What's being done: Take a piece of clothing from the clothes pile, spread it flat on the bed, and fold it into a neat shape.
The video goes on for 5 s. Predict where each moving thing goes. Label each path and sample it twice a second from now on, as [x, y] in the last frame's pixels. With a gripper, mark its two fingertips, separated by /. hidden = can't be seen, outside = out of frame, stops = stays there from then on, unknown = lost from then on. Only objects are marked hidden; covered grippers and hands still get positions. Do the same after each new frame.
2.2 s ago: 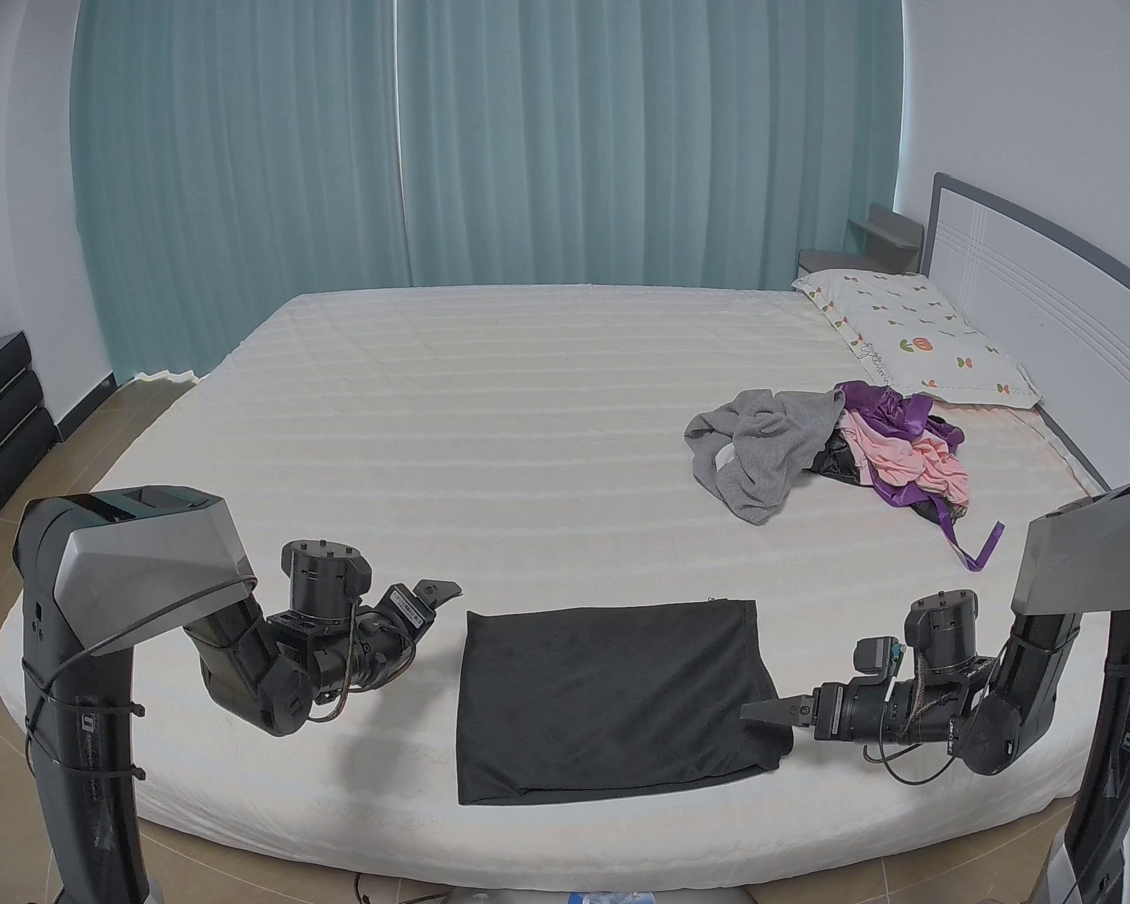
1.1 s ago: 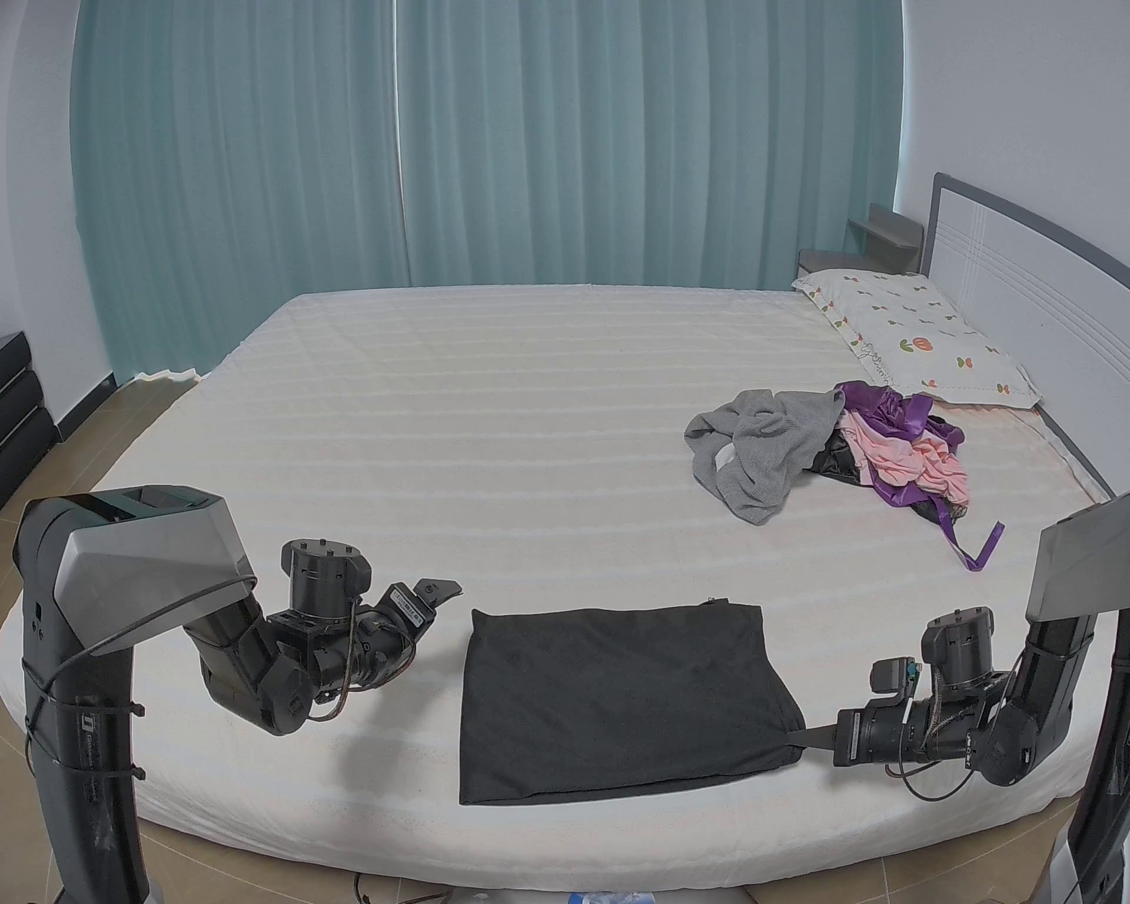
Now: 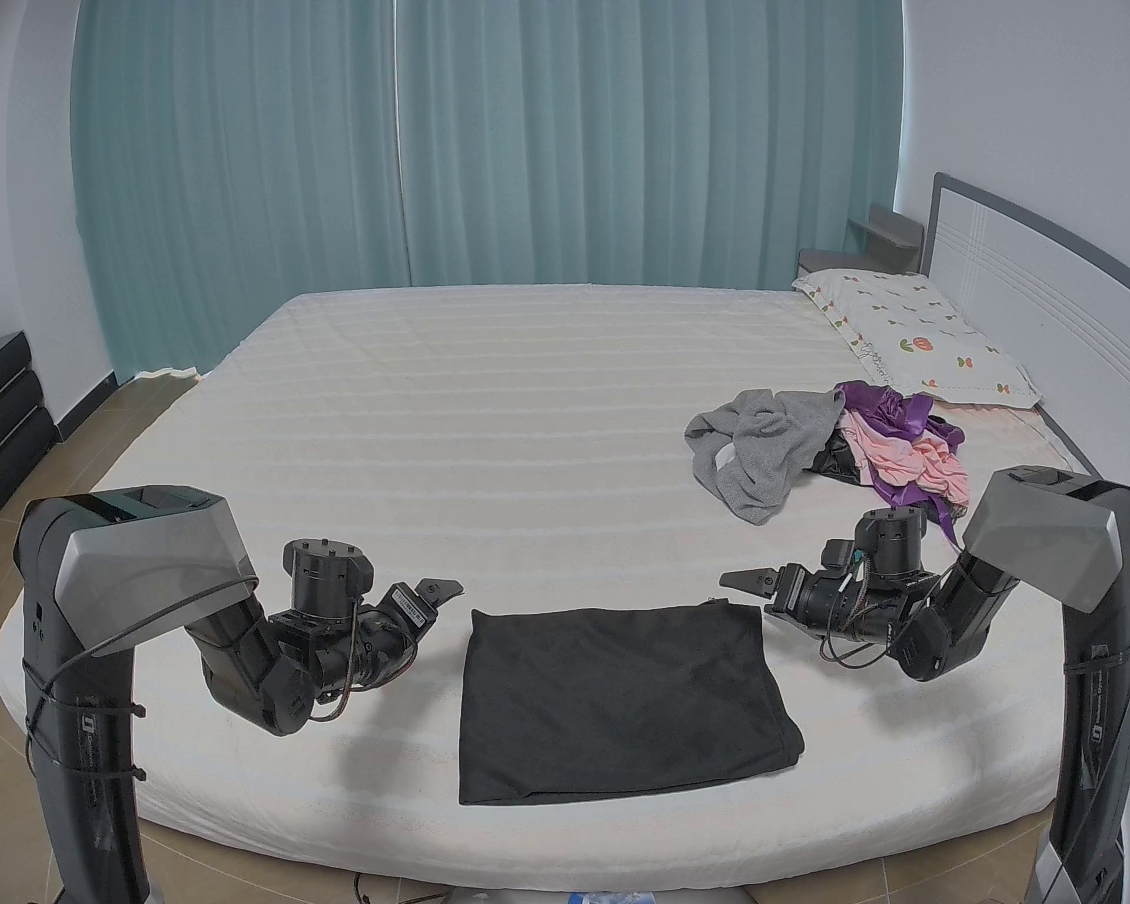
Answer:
robot's left gripper: [411, 648]/[457, 592] [412, 648]/[458, 592] [421, 636]/[467, 581] [444, 634]/[497, 584] [460, 633]/[517, 589] [487, 610]/[494, 604] [475, 605]/[479, 603] [457, 621]/[492, 593] [433, 654]/[483, 603] [414, 683]/[463, 630] [413, 683]/[462, 630]
robot's right gripper: [723, 576]/[766, 605] [730, 592]/[747, 603] [746, 590]/[748, 592] [759, 582]/[761, 584] [757, 585]/[759, 586] [756, 584]/[759, 586] [757, 584]/[760, 586] [753, 582]/[763, 589] [755, 604]/[798, 636] [775, 719]/[819, 743] [786, 741]/[791, 744]

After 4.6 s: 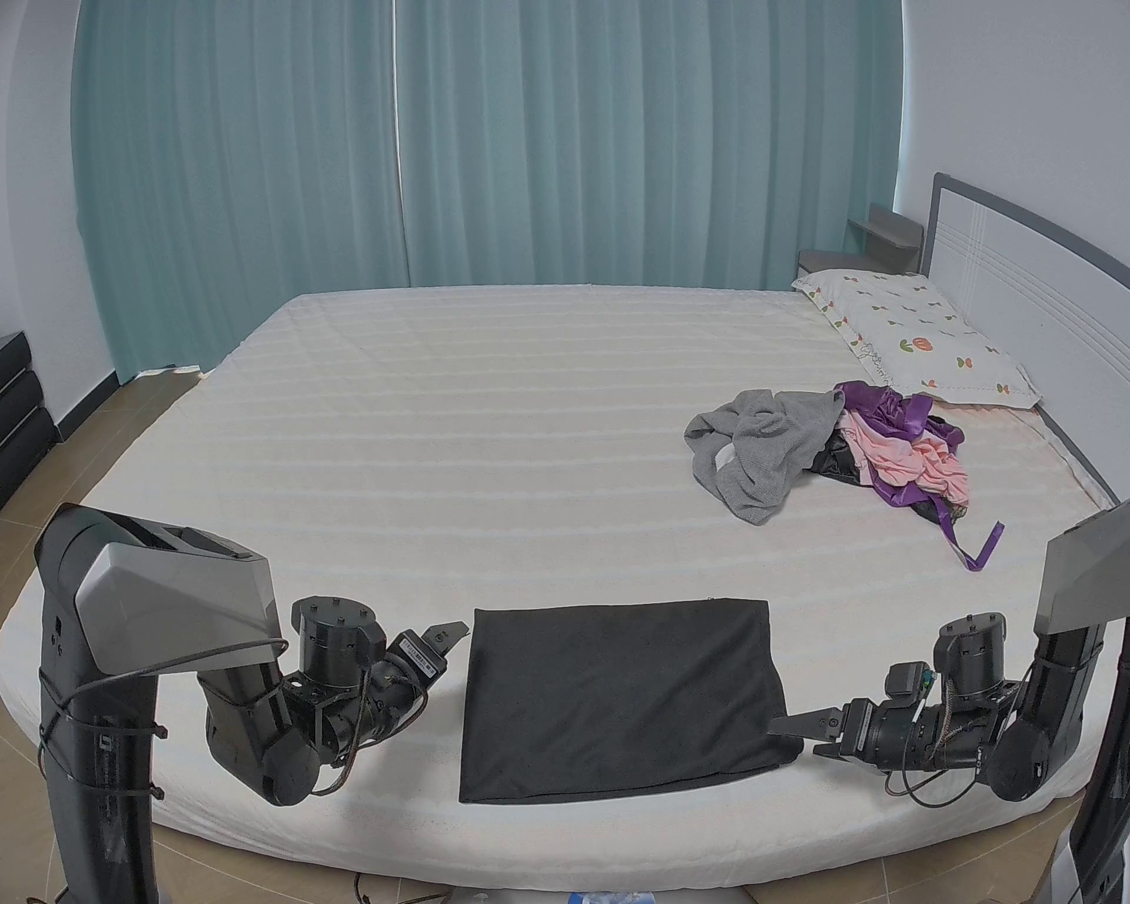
black folded garment: [625, 697] [625, 697] [626, 699] [626, 692] [626, 683] [625, 674] [611, 677] [593, 682] stops
robot's left gripper: [414, 683]/[462, 630] [413, 683]/[462, 630] [413, 683]/[462, 630] [413, 682]/[462, 629] [415, 681]/[464, 627] [424, 669]/[472, 616] [423, 667]/[472, 614] [426, 670]/[483, 627] [435, 676]/[494, 636] [460, 657]/[464, 655] [458, 662]/[462, 659]
robot's right gripper: [772, 723]/[815, 746] [788, 744]/[790, 745] [792, 748]/[794, 750] [791, 750]/[802, 755] [792, 710]/[834, 735] [797, 694]/[838, 722] [801, 683]/[840, 711] [798, 690]/[837, 717] stops

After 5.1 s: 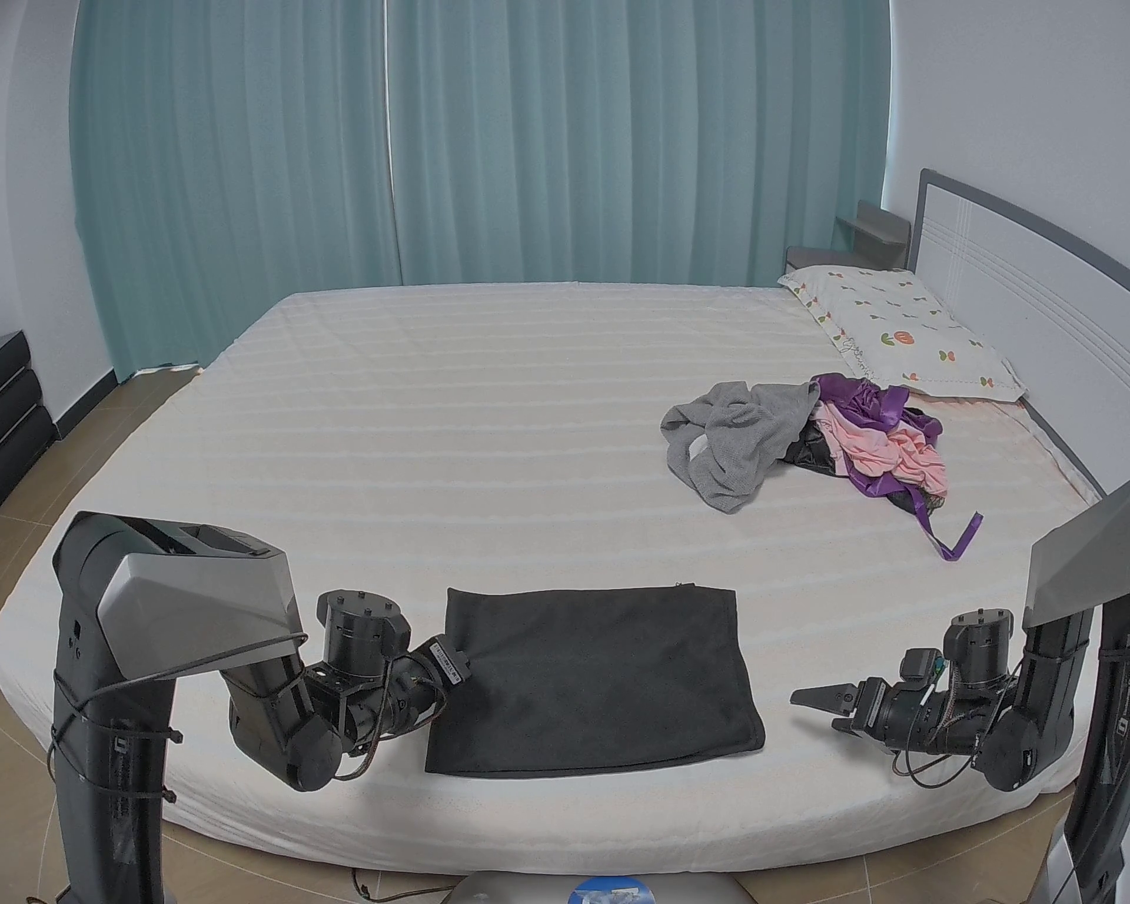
robot's left gripper: [458, 662]/[462, 659] [457, 660]/[460, 657] [451, 662]/[455, 659] [447, 660]/[451, 657] [438, 660]/[441, 657] [435, 662]/[439, 660] [443, 675]/[447, 672] [427, 692]/[471, 659] [408, 701]/[465, 658] [314, 642]/[361, 593] [202, 575]/[253, 529]
robot's right gripper: [795, 693]/[834, 721] [794, 697]/[833, 724] [794, 697]/[833, 724] [794, 696]/[833, 723] [794, 696]/[833, 723] [794, 696]/[833, 723] [792, 689]/[830, 718] [791, 690]/[829, 720] [794, 679]/[833, 708] [817, 635]/[862, 665] [932, 563]/[974, 585]

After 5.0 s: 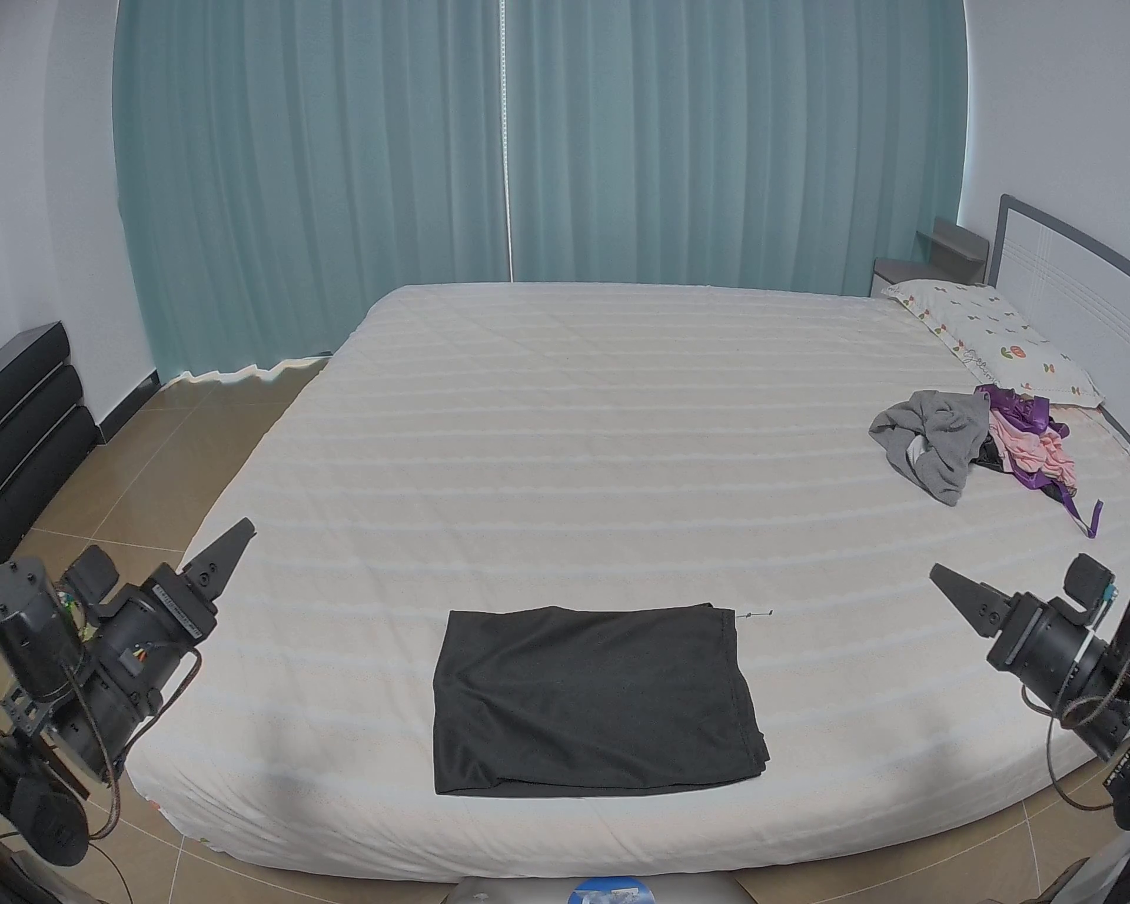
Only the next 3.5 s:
robot's left gripper: [194, 573]/[246, 529] [97, 605]/[157, 591] outside/[56, 700] outside/[54, 754] [16, 711]/[94, 767] [67, 757]/[150, 811] [59, 753]/[139, 801] [59, 754]/[140, 802]
robot's right gripper: [939, 567]/[982, 587] [1020, 673]/[1066, 664] [1101, 735]/outside [1116, 737]/outside [1114, 709]/outside [1088, 734]/outside [1080, 741]/outside [1060, 761]/[1120, 724]

